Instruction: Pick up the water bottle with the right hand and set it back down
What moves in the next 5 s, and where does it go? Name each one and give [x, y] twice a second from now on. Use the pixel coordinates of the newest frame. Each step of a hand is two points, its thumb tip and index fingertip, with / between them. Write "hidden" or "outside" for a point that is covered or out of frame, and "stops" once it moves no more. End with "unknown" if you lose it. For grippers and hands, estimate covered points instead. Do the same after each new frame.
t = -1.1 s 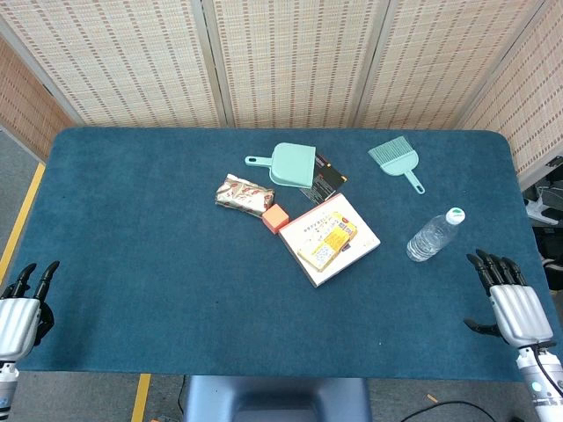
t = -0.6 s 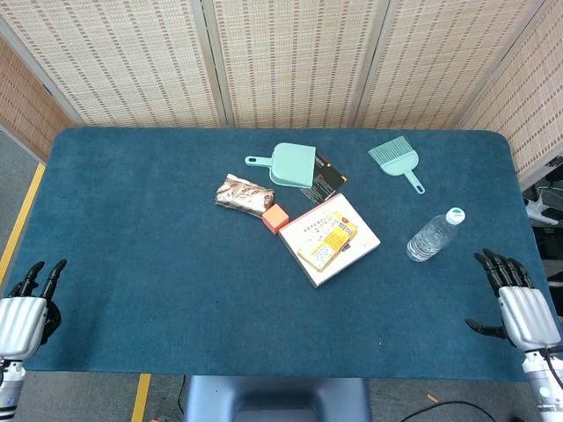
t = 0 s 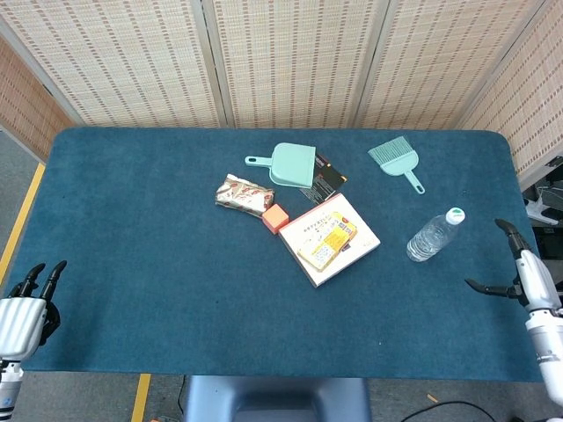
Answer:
clear plastic water bottle: [434, 236] [434, 236] [433, 235] [430, 234] [427, 231] [427, 217] [419, 222] [428, 223] [417, 231] [407, 236] [414, 234]
right robot hand: [465, 280]/[495, 220] [444, 257]/[473, 204] [427, 244]/[452, 197] [415, 234]/[432, 199] [414, 228]/[421, 211] [416, 214]/[418, 200] [410, 219]/[408, 205] [411, 225]/[415, 209] [403, 232]/[405, 215] [396, 235]/[396, 220] [401, 234]/[403, 218]

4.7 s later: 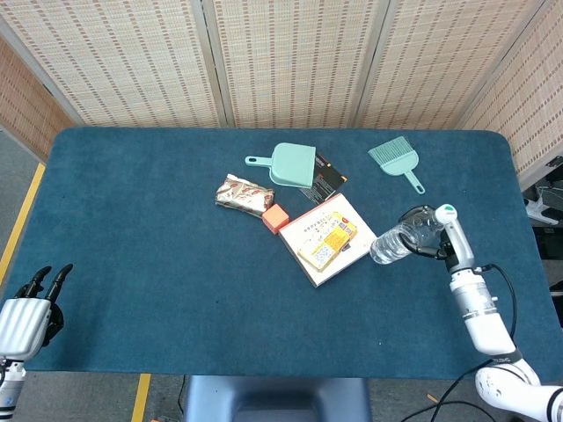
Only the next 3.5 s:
clear plastic water bottle: [410, 236] [417, 232] [421, 227] [414, 223] [414, 230] [419, 242] [417, 250] [417, 256]
right robot hand: [399, 234]/[399, 220] [403, 234]/[405, 217] [404, 230]/[408, 212] [395, 227]/[400, 208] [396, 233]/[401, 215] [405, 243]/[409, 226] [403, 252]/[408, 229] [404, 261]/[413, 215]

